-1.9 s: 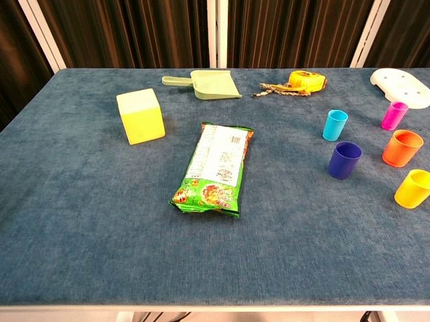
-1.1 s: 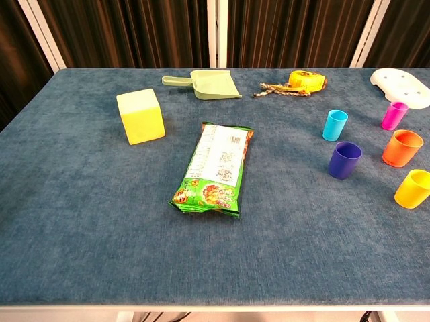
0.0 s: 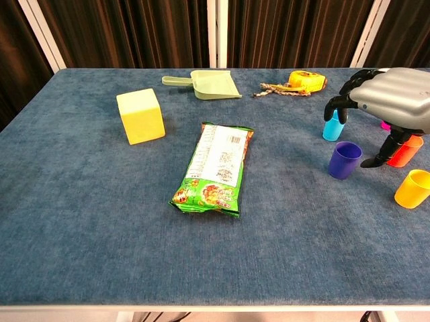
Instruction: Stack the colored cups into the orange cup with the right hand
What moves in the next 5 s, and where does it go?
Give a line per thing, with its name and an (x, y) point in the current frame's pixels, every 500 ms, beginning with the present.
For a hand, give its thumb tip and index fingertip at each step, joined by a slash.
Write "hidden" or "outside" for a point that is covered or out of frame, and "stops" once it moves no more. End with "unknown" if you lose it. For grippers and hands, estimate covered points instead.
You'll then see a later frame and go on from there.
dark purple cup: (345, 160) (345, 160) (345, 160) (370, 131) (415, 114) (414, 131) (402, 148) stops
yellow cup: (414, 188) (414, 188) (414, 188) (414, 188) (414, 188) (414, 188) (414, 188) (414, 188) (414, 188) (414, 188) (415, 177)
right robot hand: (361, 165)/(327, 119) (350, 175)/(322, 137) (349, 172)/(335, 148) (371, 142)/(362, 117) (418, 125)/(411, 101) (419, 137)/(407, 108) (419, 137)/(395, 86) (429, 162)/(421, 119) (429, 195)/(404, 153) (422, 199)/(402, 168) (419, 189)/(405, 164)

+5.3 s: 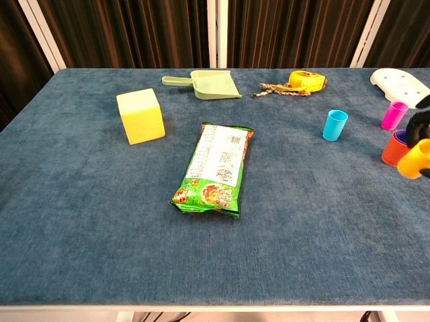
yellow cup: (417, 159) (422, 120) (417, 123) (408, 138) (402, 146) stops
light blue cup: (335, 125) (335, 125) (335, 125) (335, 125) (335, 125) (335, 125) (335, 125) (336, 125) (340, 115) (400, 110) (412, 122)
right robot hand: (420, 171)/(411, 146) (423, 131)/(418, 108) (417, 132)/(412, 112) (416, 133)/(405, 107) (394, 118)/(380, 88) (360, 118)/(349, 90) (340, 127)/(330, 103) (334, 129)/(328, 112) (336, 120)/(334, 105) (398, 115)/(395, 99) (413, 125)/(404, 102)

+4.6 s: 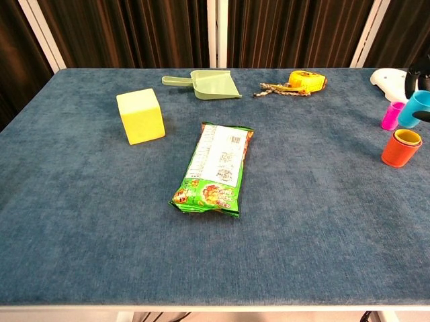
light blue cup: (415, 109) (411, 125) (405, 141) (402, 145) stops
magenta cup: (394, 116) (394, 116) (394, 116) (394, 116) (394, 116) (394, 116) (394, 116) (393, 107) (411, 103) (419, 110) (411, 126)
right robot hand: (413, 115)/(410, 98) (413, 127)/(402, 103) (417, 136)/(397, 102) (428, 137)/(423, 103) (403, 123)/(396, 90) (396, 121)/(390, 95) (394, 120)/(391, 105) (391, 111)/(390, 96) (411, 108)/(407, 92) (419, 115)/(413, 99) (412, 132)/(405, 115)

